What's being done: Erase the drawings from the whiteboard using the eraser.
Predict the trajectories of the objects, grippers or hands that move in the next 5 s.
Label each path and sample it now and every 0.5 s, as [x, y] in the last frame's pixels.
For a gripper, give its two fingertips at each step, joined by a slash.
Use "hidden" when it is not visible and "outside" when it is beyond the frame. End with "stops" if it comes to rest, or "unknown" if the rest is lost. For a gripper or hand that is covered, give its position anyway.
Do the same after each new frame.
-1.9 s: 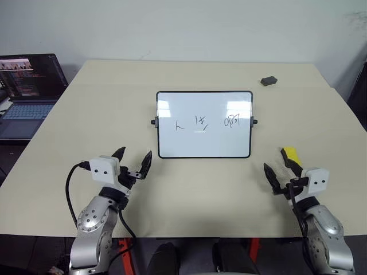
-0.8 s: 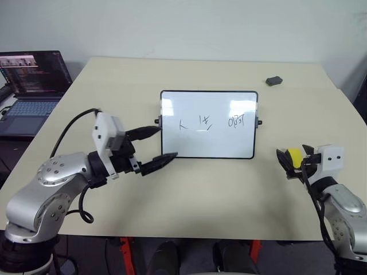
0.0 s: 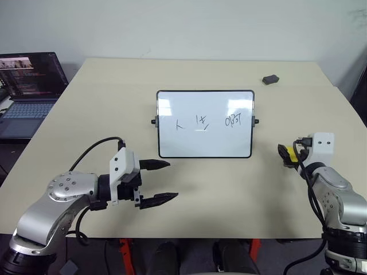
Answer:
yellow and black eraser: [291, 157] [291, 157] [291, 157] [291, 157] [281, 147] [255, 121] [240, 109] [235, 118] [229, 130] [249, 105] [243, 115]
left gripper: [170, 164]/[178, 194] [179, 154]/[185, 186] [179, 154]/[186, 185] [180, 154]/[187, 185] [178, 150]/[188, 180] [174, 144]/[186, 169] [171, 142]/[184, 166] [170, 141]/[183, 166] [171, 139]/[184, 164] [173, 137]/[185, 163] [176, 139]/[188, 165]
right gripper: [278, 144]/[305, 144] [280, 148]/[306, 148] [282, 149]/[303, 149] [284, 150]/[300, 149] [274, 141]/[287, 139] [245, 116]/[258, 112] [230, 105]/[242, 100] [226, 114]/[237, 109] [219, 127]/[231, 121] [239, 101]/[252, 95] [234, 111]/[246, 106]

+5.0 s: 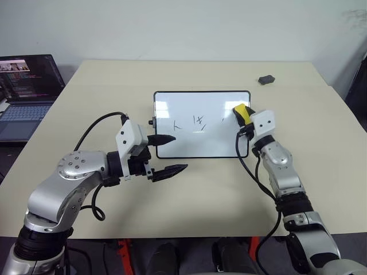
yellow and black eraser: [243, 115] [227, 137] [230, 121] [224, 121] [214, 139] [225, 146] [217, 128] [206, 115] [201, 134] [207, 109] [197, 117]
left gripper: [176, 139]/[188, 165] [176, 139]/[188, 165] [172, 139]/[185, 164] [169, 139]/[182, 164] [167, 137]/[181, 161] [156, 136]/[174, 155] [150, 135]/[170, 152] [148, 134]/[168, 151] [150, 134]/[170, 151] stops
right gripper: [234, 111]/[246, 106] [218, 136]/[229, 130] [220, 119]/[232, 113] [215, 119]/[226, 112] [204, 139]/[213, 131] [213, 144]/[224, 137] [206, 126]/[216, 119] [196, 115]/[205, 107] [192, 135]/[199, 126] [197, 109]/[206, 100] [188, 119]/[196, 109]

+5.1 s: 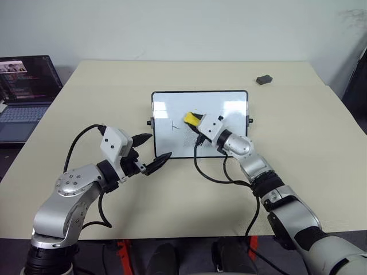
yellow and black eraser: [194, 121] [197, 124] [196, 111] [199, 125] [204, 149] [217, 152] [219, 147] [210, 134] [195, 118] [177, 111] [171, 111]
left gripper: [153, 135]/[172, 152] [154, 134]/[173, 152] [155, 135]/[174, 154] [157, 135]/[175, 154] [156, 134]/[175, 153] [150, 133]/[170, 150] [146, 134]/[167, 150] [143, 137]/[165, 152] [139, 138]/[161, 149] [140, 129]/[162, 141] [145, 135]/[165, 147]
right gripper: [186, 123]/[193, 113] [188, 126]/[194, 116] [188, 113]/[195, 103] [192, 128]/[198, 118] [194, 152]/[201, 141] [204, 152]/[214, 143] [206, 146]/[217, 137] [197, 134]/[207, 125] [182, 120]/[191, 109] [166, 113]/[173, 102] [162, 115]/[166, 103]

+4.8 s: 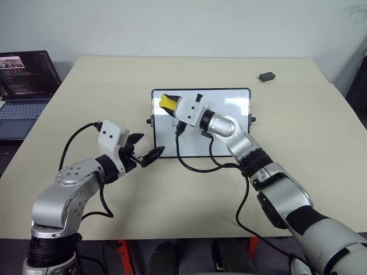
yellow and black eraser: [170, 104] [171, 122] [176, 124] [185, 107] [186, 124] [217, 126] [256, 143] [281, 161] [286, 168] [284, 169] [283, 170]
left gripper: [144, 135]/[165, 147] [146, 135]/[166, 148] [146, 135]/[167, 148] [146, 139]/[165, 152] [148, 139]/[167, 154] [162, 137]/[180, 155] [183, 150]/[194, 175] [193, 162]/[200, 193] [189, 161]/[197, 190] [178, 153]/[190, 176] [166, 146]/[183, 163]
right gripper: [161, 107]/[166, 95] [164, 126]/[167, 115] [167, 128]/[171, 118] [176, 110]/[182, 99] [178, 127]/[183, 117] [208, 127]/[216, 119] [247, 142]/[259, 136] [273, 158]/[287, 155] [276, 163]/[292, 161] [267, 164]/[289, 159] [258, 166]/[285, 158]

